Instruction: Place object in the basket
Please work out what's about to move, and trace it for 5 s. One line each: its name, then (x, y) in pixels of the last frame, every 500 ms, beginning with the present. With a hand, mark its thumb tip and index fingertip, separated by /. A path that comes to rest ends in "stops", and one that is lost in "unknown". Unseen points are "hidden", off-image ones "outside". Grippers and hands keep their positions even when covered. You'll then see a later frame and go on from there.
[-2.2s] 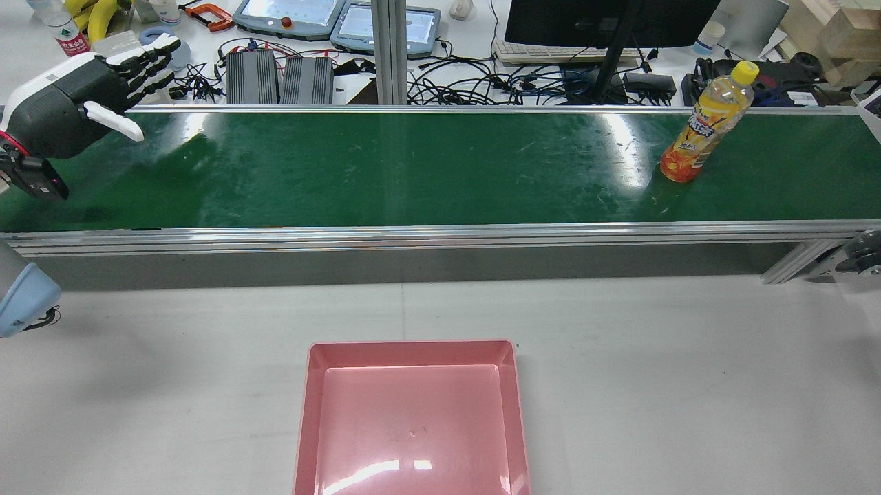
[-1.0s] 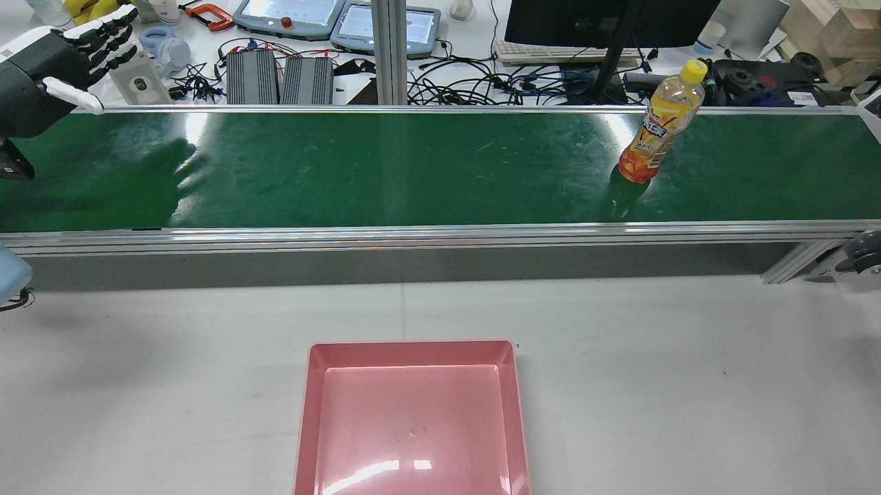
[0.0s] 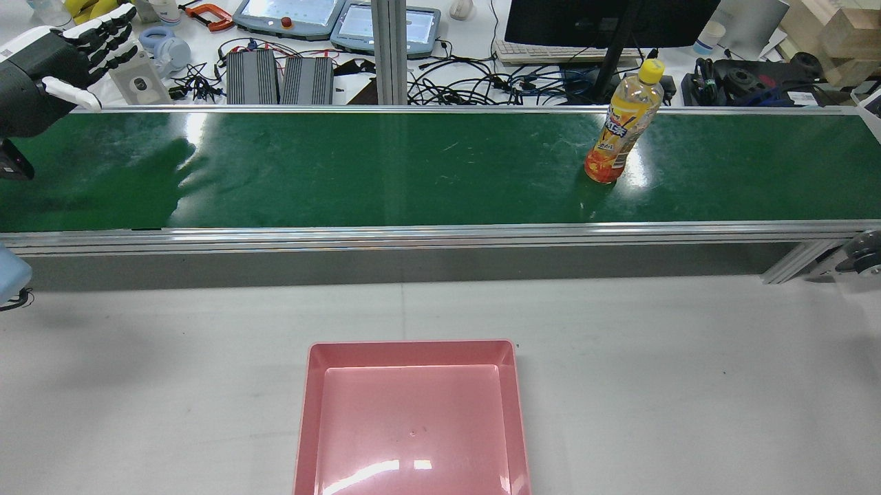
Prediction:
orange drink bottle with yellow cap: (622, 125) (603, 125) (583, 125) (564, 125) (544, 125) (523, 124) (503, 124) (482, 124) (461, 124) (440, 124) (420, 123)
black and white robot hand: (98, 106)/(134, 10) (101, 106)/(136, 8) (101, 105)/(136, 7) (102, 106)/(136, 7) (102, 108)/(136, 9) (103, 110)/(136, 11) (103, 112)/(136, 13) (107, 107)/(141, 11) (113, 101)/(147, 6) (122, 96)/(158, 3) (159, 101)/(197, 7)

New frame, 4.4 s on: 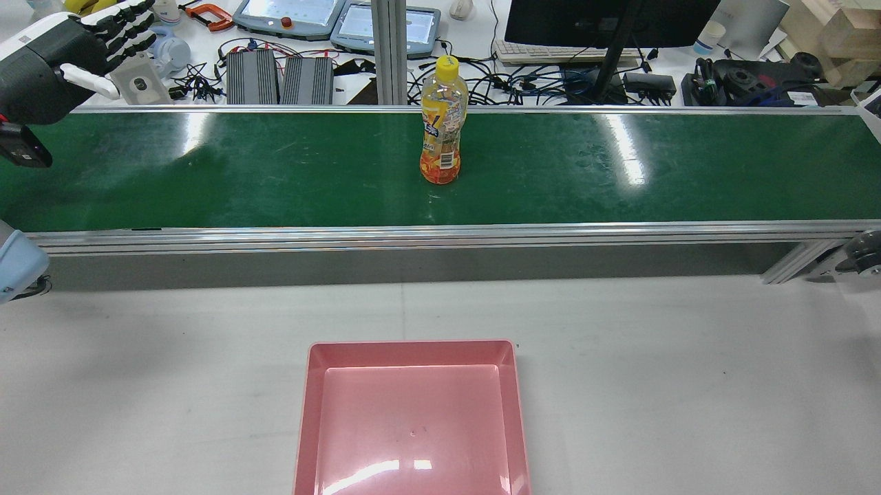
orange drink bottle with yellow cap: (443, 124) (423, 123) (402, 123) (380, 122) (358, 122) (335, 122) (316, 121) (306, 117) (287, 110) (322, 126) (387, 184)
black and white robot hand: (117, 95)/(153, 3) (154, 100)/(191, 7) (191, 105)/(230, 11) (232, 119)/(272, 24) (276, 140)/(318, 44) (297, 143)/(340, 49) (308, 136)/(351, 43) (318, 137)/(350, 50) (301, 120)/(325, 69) (337, 138)/(363, 95) (399, 200)/(432, 153)

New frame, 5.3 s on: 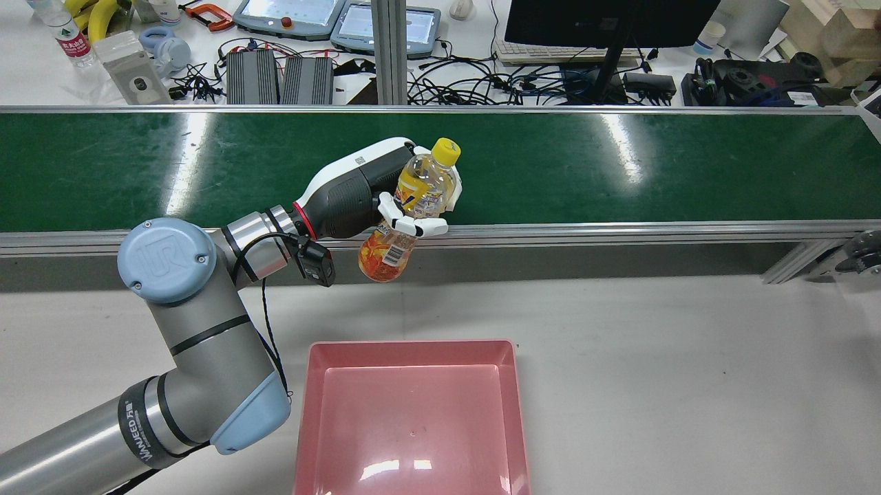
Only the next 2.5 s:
orange drink bottle with yellow cap: (412, 213) (433, 284) (448, 331) (481, 354) (498, 360) (498, 360)
black and white robot hand: (421, 231)/(458, 182) (452, 318)/(482, 249) (454, 381)/(518, 283) (443, 422)/(539, 289) stops

